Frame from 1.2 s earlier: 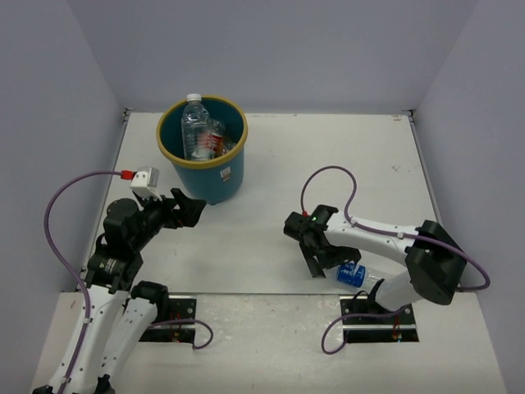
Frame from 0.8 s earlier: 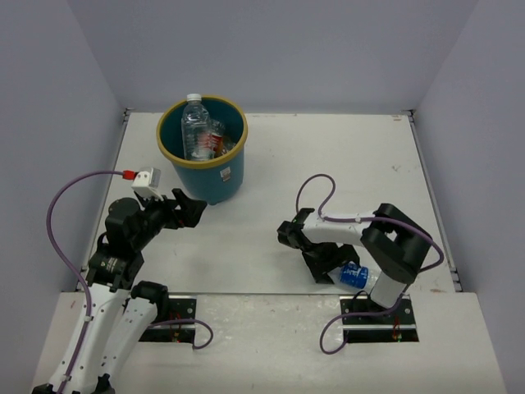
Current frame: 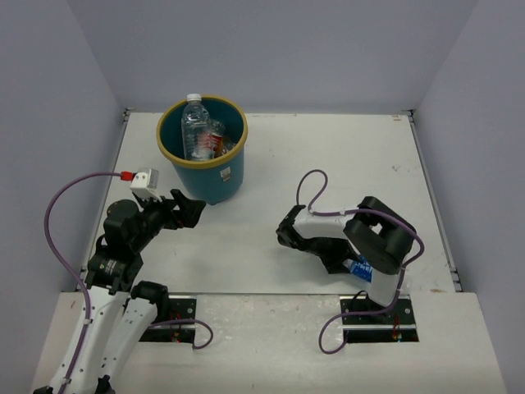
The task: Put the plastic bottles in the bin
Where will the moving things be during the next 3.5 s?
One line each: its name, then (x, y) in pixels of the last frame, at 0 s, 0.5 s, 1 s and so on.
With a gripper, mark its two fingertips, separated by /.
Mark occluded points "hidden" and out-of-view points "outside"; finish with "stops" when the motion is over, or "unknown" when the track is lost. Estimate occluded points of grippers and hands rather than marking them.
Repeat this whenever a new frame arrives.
small plastic bottle with blue label: (370, 272) hidden hidden (221, 102) hidden (216, 134) hidden (216, 134)
robot's left gripper: (178, 200)/(204, 201) (178, 200)/(203, 201) (175, 200)/(202, 200) (166, 198)/(194, 197) (164, 199)/(192, 197) (164, 200)/(192, 197) (164, 201)/(191, 198) (157, 203)/(186, 198)
robot's right gripper: (350, 269)/(361, 261) (308, 193)/(324, 191) (284, 121)/(303, 121) (216, 104)/(234, 99) (213, 129)/(229, 124) (201, 139)/(231, 129) (178, 149)/(209, 130) (276, 163)/(308, 159)

